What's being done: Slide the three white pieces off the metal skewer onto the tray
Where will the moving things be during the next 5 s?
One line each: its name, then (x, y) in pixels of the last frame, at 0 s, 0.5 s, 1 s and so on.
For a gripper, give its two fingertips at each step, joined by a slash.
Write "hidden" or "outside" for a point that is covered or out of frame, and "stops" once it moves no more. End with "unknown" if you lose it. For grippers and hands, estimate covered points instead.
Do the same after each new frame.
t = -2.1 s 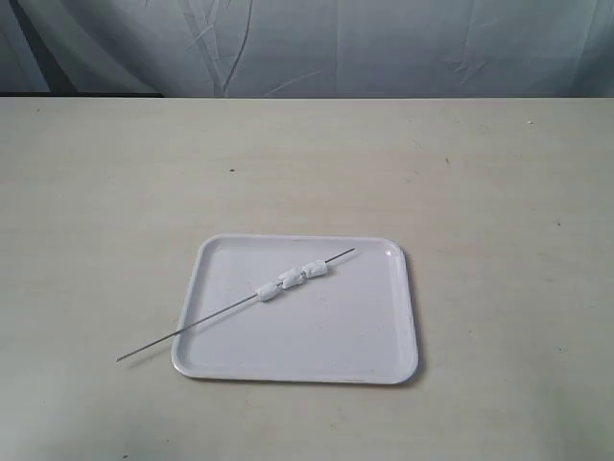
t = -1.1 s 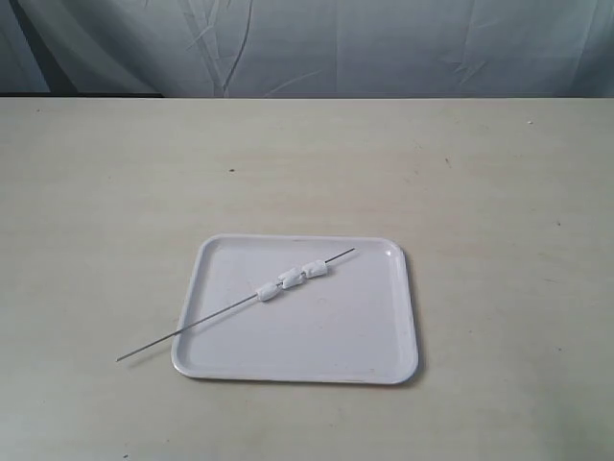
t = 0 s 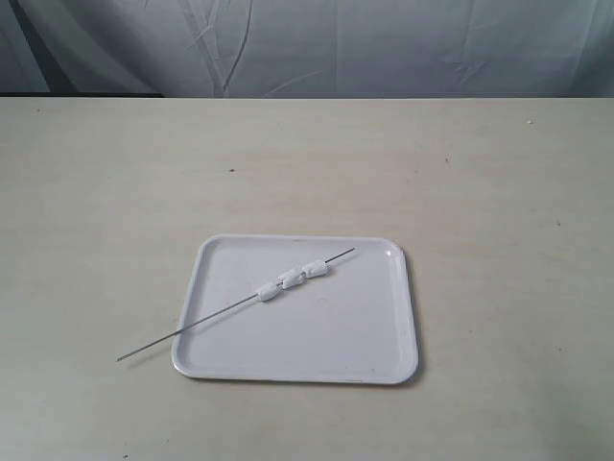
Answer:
metal skewer: (238, 303) (238, 303) (238, 303) (238, 303) (238, 303) (237, 303) (234, 302) (232, 301) (233, 315) (223, 329) (230, 341)
white piece: (315, 269) (315, 269) (315, 269) (315, 269) (315, 269) (314, 269) (313, 270) (312, 271) (309, 257) (296, 243) (291, 252)
white piece: (292, 279) (292, 279) (292, 279) (292, 279) (292, 279) (291, 279) (289, 280) (287, 280) (289, 273) (278, 264) (275, 276)
white piece: (269, 291) (269, 291) (269, 291) (269, 291) (269, 291) (267, 291) (265, 290) (263, 290) (267, 290) (258, 286) (258, 301)
robot's left gripper: outside outside/(0, 231) (100, 258)/(123, 263) (150, 236)/(171, 248) (189, 279)/(201, 291) (200, 261)/(211, 273) (207, 298)/(221, 313) (212, 320)/(216, 325) (226, 337)/(227, 338) (221, 349)/(223, 350) (229, 384)/(231, 384)
robot's right gripper: outside outside outside outside outside (532, 244)/(574, 249) (516, 246)/(556, 251) (513, 246)/(552, 251) (474, 204)/(508, 215) (368, 209)/(396, 228) (310, 275)/(338, 292)

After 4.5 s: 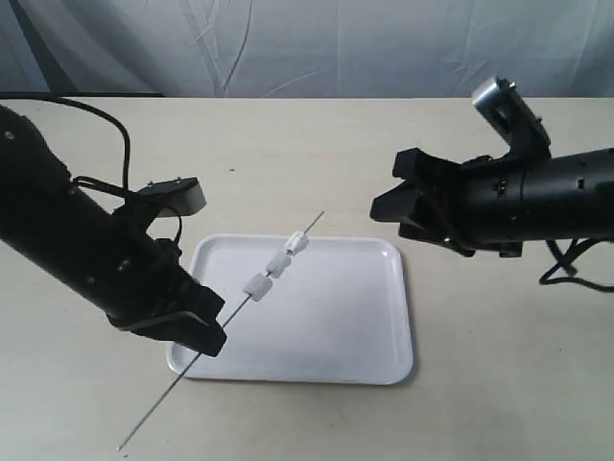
metal skewer: (223, 329) (230, 341) (238, 352) (245, 364) (245, 381) (246, 398) (248, 389) (249, 387) (252, 389) (244, 430) (238, 434)
white piece: (296, 243) (291, 252) (285, 261) (282, 271) (287, 284) (293, 298) (291, 285) (291, 285) (296, 284) (305, 270) (294, 287)
white piece: (278, 264) (275, 276) (273, 287) (271, 299) (275, 311) (279, 324) (282, 307) (284, 306) (286, 309) (282, 347) (275, 350)
white piece: (258, 286) (258, 301) (259, 315) (259, 331) (258, 352) (257, 373) (260, 358) (262, 355) (265, 358) (257, 402) (250, 406)
robot's left gripper: (221, 349)/(223, 350) (229, 384)/(231, 384) (245, 371)/(246, 371) (249, 403)/(250, 402) (254, 406)/(256, 405) (235, 454)/(236, 454) (241, 440)/(242, 440) (243, 438)/(244, 438) (245, 440)/(246, 440) outside outside
robot's right gripper: (368, 209)/(396, 228) (310, 275)/(338, 292) (282, 266)/(309, 284) (273, 275)/(302, 291) (276, 277)/(294, 287) (281, 275)/(304, 287) (273, 276)/(302, 290) (275, 279)/(295, 289) (280, 278)/(298, 287) (287, 254)/(305, 262) (292, 261)/(316, 268)

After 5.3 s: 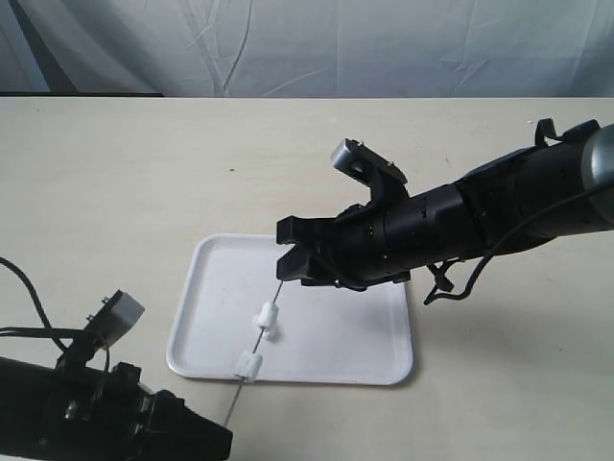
metal skewer: (236, 398) (233, 383) (243, 371) (248, 372) (248, 372) (248, 372) (246, 398) (229, 434) (235, 389) (243, 348) (246, 342)
white piece: (268, 315) (262, 303) (270, 293) (277, 292) (276, 294) (276, 296) (289, 287) (306, 286) (296, 313) (286, 332) (286, 332)
white piece: (248, 366) (245, 352) (255, 339) (260, 338) (260, 337) (260, 337) (259, 365) (242, 402) (247, 356) (252, 316) hidden
robot's left gripper: (230, 452)/(232, 452) (229, 432)/(230, 432) (239, 417)/(240, 417) (246, 421)/(247, 421) (244, 420)/(245, 420) (244, 420)/(245, 420) (240, 454)/(241, 453) outside (239, 402)/(241, 402) (249, 375)/(250, 375) (255, 362)/(257, 361)
robot's right gripper: (277, 270)/(301, 277) (263, 282)/(287, 289) (252, 286)/(283, 295) (258, 285)/(283, 292) (258, 289)/(283, 295) (259, 291)/(278, 297) (273, 283)/(292, 288) (291, 282)/(310, 285) (263, 290)/(294, 295) (243, 299)/(273, 307) (233, 309)/(264, 317)

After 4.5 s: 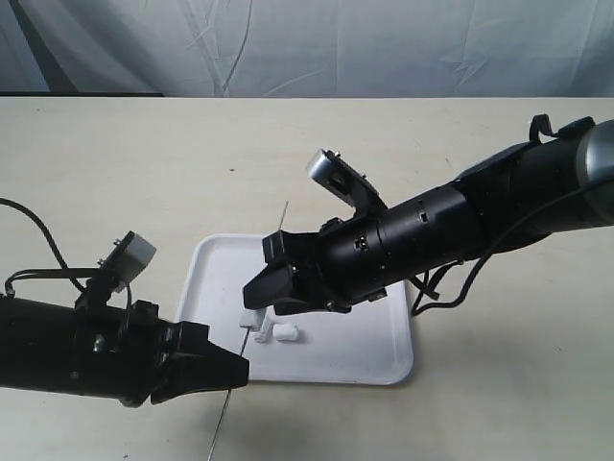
metal skewer: (243, 348) (246, 342) (249, 337) (251, 333) (251, 336) (248, 367) (248, 370) (249, 365) (246, 386) (230, 449) (221, 455)
white piece: (252, 316) hidden hidden hidden hidden (264, 321) hidden hidden hidden (289, 293) (268, 297)
robot's left gripper: (249, 375)/(250, 375) (255, 362)/(257, 361) (256, 362)/(258, 362) (256, 362)/(258, 362) (256, 365)/(257, 364) (246, 414)/(247, 414) (241, 422)/(242, 422) (248, 396)/(249, 396) (254, 408)/(255, 408) outside outside
robot's right gripper: (243, 299)/(273, 307) (233, 309)/(264, 317) (239, 311)/(263, 317) (239, 311)/(263, 317) (239, 313)/(261, 318) (248, 305)/(267, 309) (243, 301)/(276, 307) (238, 306)/(266, 312) (248, 303)/(267, 307) (259, 294)/(278, 298) (256, 266)/(280, 269)

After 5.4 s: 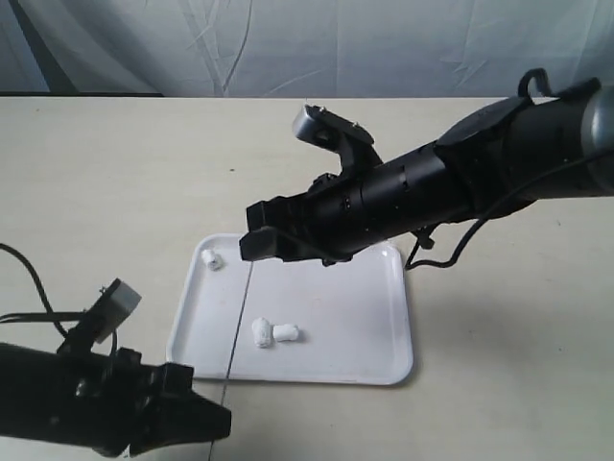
metal skewer: (224, 398) (212, 339) (215, 359) (233, 357) (252, 354) (259, 353) stops
robot's left gripper: (230, 433)/(231, 433) (222, 353)/(224, 352) (228, 380)/(230, 379) (229, 378)/(247, 371) (212, 300)/(212, 300) outside outside outside outside outside outside
robot's right gripper: (241, 251)/(280, 253) (245, 200)/(290, 197) (270, 160)/(318, 159) (328, 145)/(371, 136) (592, 90)/outside (604, 156)/(604, 156) outside outside outside outside outside

